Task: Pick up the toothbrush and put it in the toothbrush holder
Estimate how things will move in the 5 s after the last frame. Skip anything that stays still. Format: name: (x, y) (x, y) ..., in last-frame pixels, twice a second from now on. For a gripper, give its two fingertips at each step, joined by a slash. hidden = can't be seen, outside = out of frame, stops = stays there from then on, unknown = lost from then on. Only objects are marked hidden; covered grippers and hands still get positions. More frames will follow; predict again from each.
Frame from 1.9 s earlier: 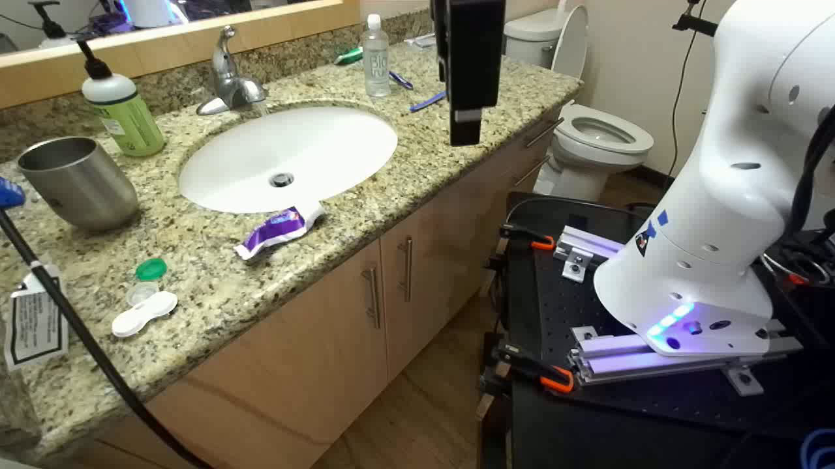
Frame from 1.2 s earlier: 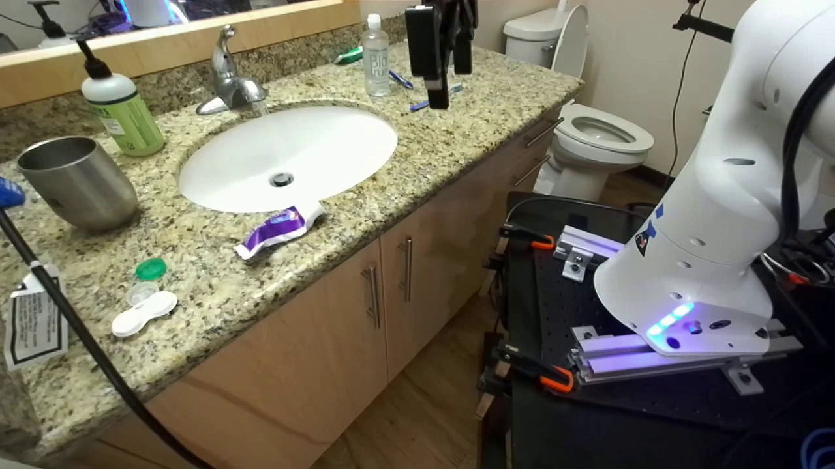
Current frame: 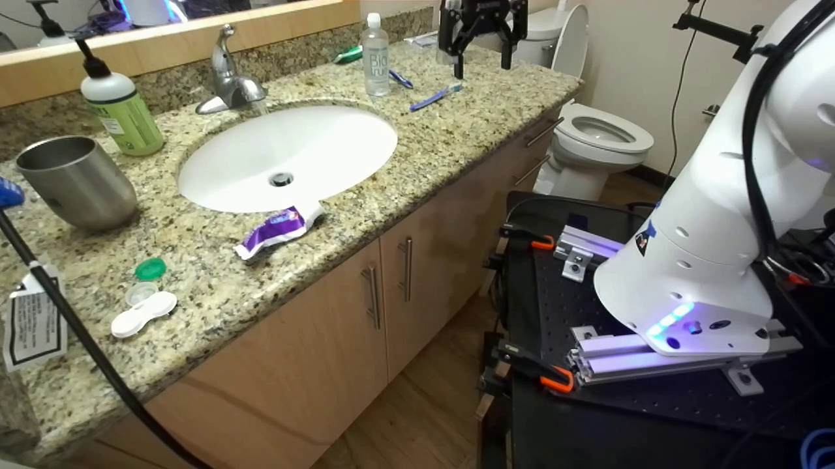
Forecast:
blue toothbrush: (436, 98) (436, 98) (436, 98) (436, 98) (436, 98) (436, 98) (436, 98) (438, 99) (429, 82) (416, 42) (412, 5)
gripper: (502, 69)/(460, 78) (504, 60)/(459, 61) (477, 68)/(437, 60) (480, 76)/(450, 65) (464, 87)/(435, 73) (462, 92)/(432, 78) (461, 101)/(432, 89) (459, 99)/(445, 94) (448, 91)/(447, 90) (428, 17)/(425, 15) outside

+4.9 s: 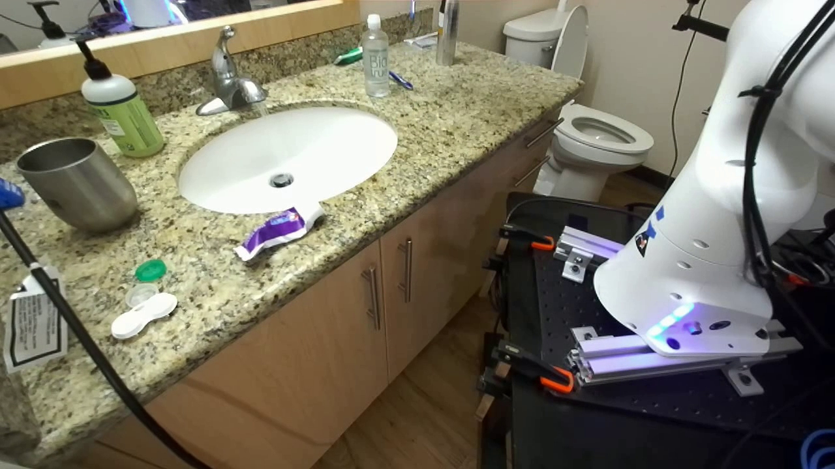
blue toothbrush: (412, 7) (410, 2) hidden hidden hidden hidden hidden hidden hidden hidden (13, 104)

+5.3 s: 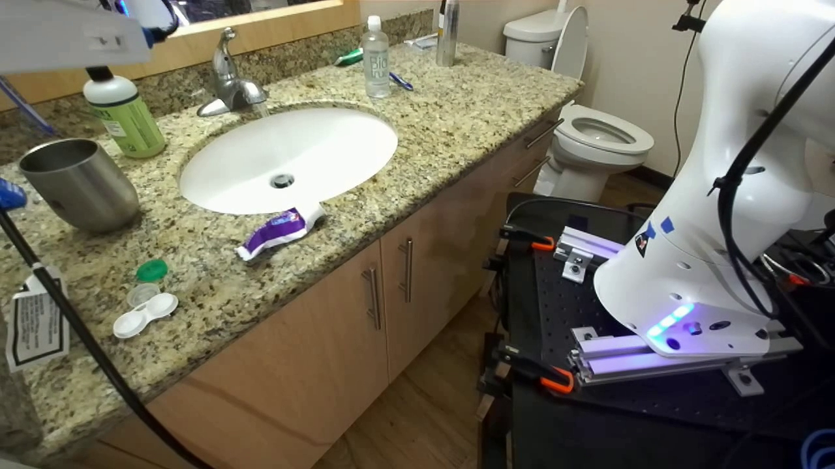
blue toothbrush: (18, 102) (23, 104) (26, 106) (30, 118) (35, 142) (39, 149) (43, 150) (46, 151) hidden hidden (50, 145)
gripper: outside outside outside outside outside outside outside outside outside (15, 107)/(9, 108) (41, 102)/outside

